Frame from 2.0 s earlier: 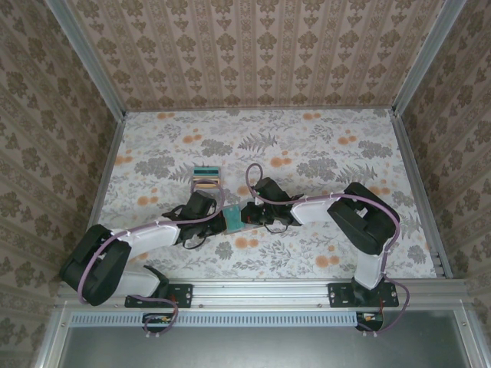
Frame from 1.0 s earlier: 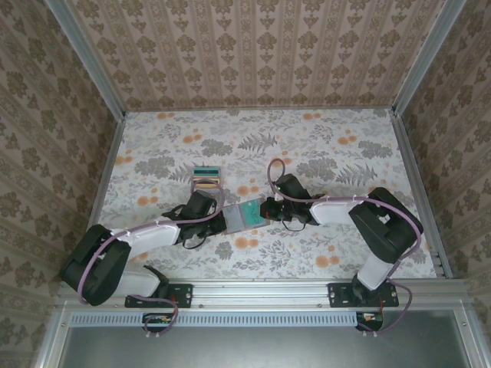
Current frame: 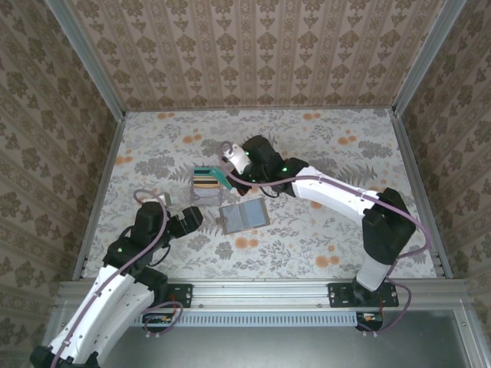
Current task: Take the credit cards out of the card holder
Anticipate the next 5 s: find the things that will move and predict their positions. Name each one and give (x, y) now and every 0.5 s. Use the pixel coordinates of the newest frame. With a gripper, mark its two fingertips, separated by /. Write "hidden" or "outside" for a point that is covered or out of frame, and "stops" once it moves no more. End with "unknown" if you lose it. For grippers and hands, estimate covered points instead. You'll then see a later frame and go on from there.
teal credit card: (222, 179) (206, 170) (205, 168) (205, 169) stops
robot's left gripper: (174, 223)/(197, 213) (169, 229)/(192, 218) (162, 232)/(186, 219) (159, 233)/(183, 220) (159, 233)/(183, 220) (163, 232)/(186, 219) (189, 224)/(203, 218) (214, 227)/(224, 224) (221, 228)/(229, 226) (224, 226)/(231, 224) (226, 225)/(234, 223)
robot's right gripper: (228, 177)/(228, 177) (213, 170)/(213, 169) (211, 166)/(211, 165) (211, 168)/(211, 168) (210, 175)/(212, 167) (213, 172)/(217, 163) (239, 183)/(247, 178) (262, 214)/(269, 213) stops

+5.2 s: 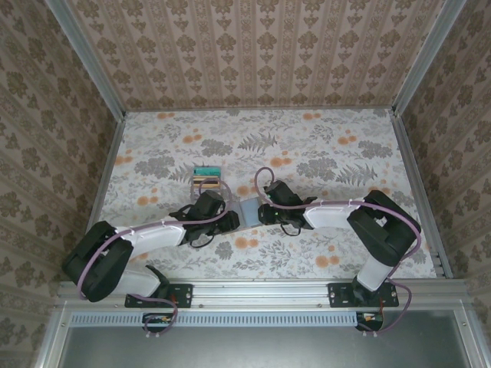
robot's left gripper: (227, 223)/(236, 221) (227, 222)/(241, 218) (241, 213)/(250, 211) (244, 216)/(253, 214) (222, 215)/(230, 212) (222, 219)/(231, 217) (219, 226)/(229, 223) (227, 222)/(236, 220) (248, 213)/(257, 212) (230, 210)/(234, 209) (220, 221)/(220, 221)
robot's right gripper: (261, 215)/(266, 214) (259, 215)/(264, 214) (259, 215)/(264, 215) (266, 215)/(273, 215) (264, 211)/(271, 211) (263, 211)/(270, 211) (263, 216)/(270, 216) (263, 216)/(270, 216) (266, 216)/(273, 216) (258, 214)/(264, 213) (238, 217)/(240, 216)

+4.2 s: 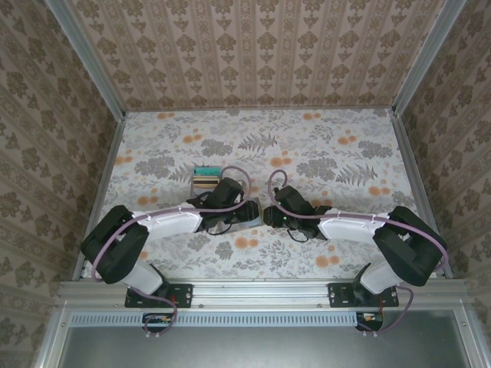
robot's left gripper: (248, 213)/(256, 211) (219, 219)/(220, 218) (220, 222)/(221, 222) stops
robot's right gripper: (266, 215)/(273, 215) (247, 213)/(251, 213) (236, 217)/(238, 217) (235, 219)/(239, 219) (236, 220)/(240, 219) (238, 219)/(238, 219) (241, 219)/(243, 219) (238, 219)/(241, 219) (237, 220)/(238, 220) (242, 217)/(242, 217) (238, 218)/(241, 218)

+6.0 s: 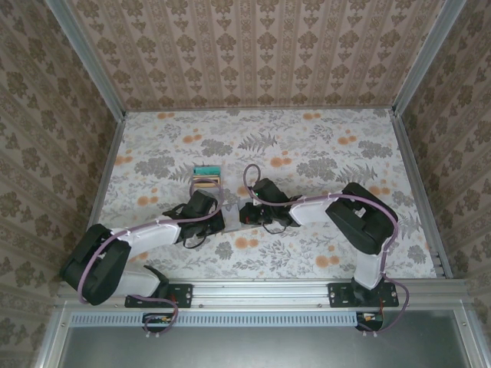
white credit card: (232, 217) (232, 217) (232, 216) (231, 216) (234, 213) (241, 206) (249, 200) (241, 190) (216, 185) (205, 191) (205, 196)
robot's left gripper: (221, 224)/(221, 224) (221, 224)/(221, 224) (221, 224)/(221, 224) (221, 224)/(221, 224) (221, 224)/(221, 224) (221, 224)/(221, 224) (219, 226)/(219, 226) (187, 220)/(209, 211) (165, 225)/(190, 214) (152, 229)/(177, 216) (152, 229)/(177, 216)
robot's right gripper: (240, 217)/(241, 217) (245, 216)/(245, 216) (238, 215)/(241, 216) (236, 216)/(239, 216) (237, 216)/(238, 216) (250, 213)/(250, 213) (261, 205)/(261, 205) (248, 187)/(249, 187) (222, 181)/(222, 181) (211, 185)/(211, 184) (209, 186)/(209, 185)

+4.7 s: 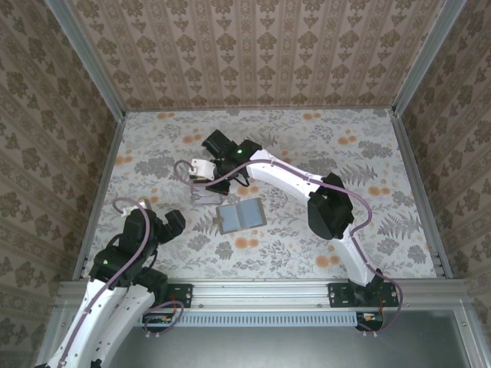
robot's left gripper: (152, 229)/(177, 216) (152, 229)/(177, 216) (152, 229)/(177, 216) (161, 226)/(182, 216) (196, 222)/(211, 217) (217, 222)/(225, 220) (221, 224)/(228, 222) (225, 224)/(232, 222) (232, 222)/(239, 221) (237, 213)/(245, 211) (222, 219)/(230, 217)
robot's right gripper: (209, 187)/(209, 186) (210, 186)/(210, 186) (211, 191)/(212, 185) (223, 186)/(227, 179) (250, 205)/(257, 202) (262, 215)/(268, 214) (261, 215)/(267, 214) (259, 217)/(266, 216) stops

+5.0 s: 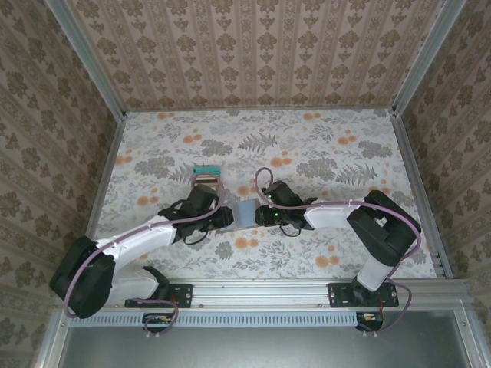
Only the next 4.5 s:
robot's left gripper: (222, 218)/(230, 217) (220, 227)/(228, 225) (229, 222)/(236, 220) (230, 220)/(238, 219) (183, 206)/(208, 197) (136, 206)/(161, 190) (113, 198)/(137, 182) (137, 180)/(163, 174) (143, 178)/(169, 175) unknown
robot's right gripper: (257, 217)/(263, 217) (257, 217)/(263, 217) (257, 217)/(263, 217) (257, 218)/(263, 217) (264, 208)/(277, 206) (291, 178)/(318, 177) (326, 162)/(355, 164) (333, 165)/(361, 167) (333, 169)/(360, 171) unknown

